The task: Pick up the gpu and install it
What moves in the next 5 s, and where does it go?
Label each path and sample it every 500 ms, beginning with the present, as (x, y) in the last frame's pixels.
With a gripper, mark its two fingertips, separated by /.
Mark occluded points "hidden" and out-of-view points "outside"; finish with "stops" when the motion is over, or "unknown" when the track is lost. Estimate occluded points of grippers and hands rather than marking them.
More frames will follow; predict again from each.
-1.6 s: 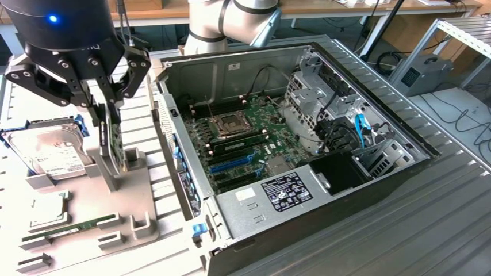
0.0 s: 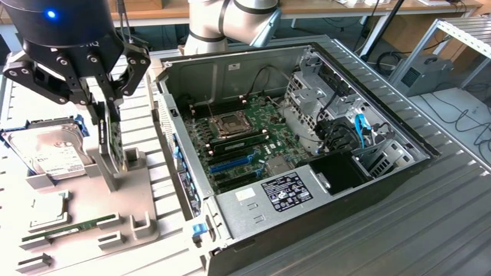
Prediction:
graphics card: (109, 127) (110, 127) (111, 127) (112, 126) (118, 125) (124, 124) (135, 122) (172, 114) (203, 110) (227, 107) (233, 106)
gripper: (115, 118)/(102, 120) (115, 118)/(101, 120) (115, 118)/(101, 120) (118, 117)/(104, 120) (124, 116)/(110, 118) (130, 115)/(116, 117) (138, 113)/(125, 115) (178, 105)/(167, 107) (208, 99)/(197, 101) (230, 95)/(220, 97) (235, 94)/(225, 96)

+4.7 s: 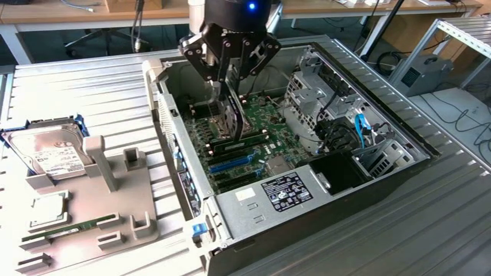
graphics card: (229, 107) (236, 105) (242, 104) (245, 104) (251, 103) (257, 103) (262, 102) (267, 101) (273, 101) (277, 100) (280, 99)
gripper: (232, 95)/(222, 96) (237, 94)/(227, 95) (243, 93)/(233, 95) (247, 93)/(238, 94) (252, 92)/(243, 94) (258, 91)/(249, 93) (263, 91)/(254, 92) (269, 90)/(260, 91) (275, 89)/(266, 90) (280, 88)/(272, 89) (284, 87)/(276, 88)

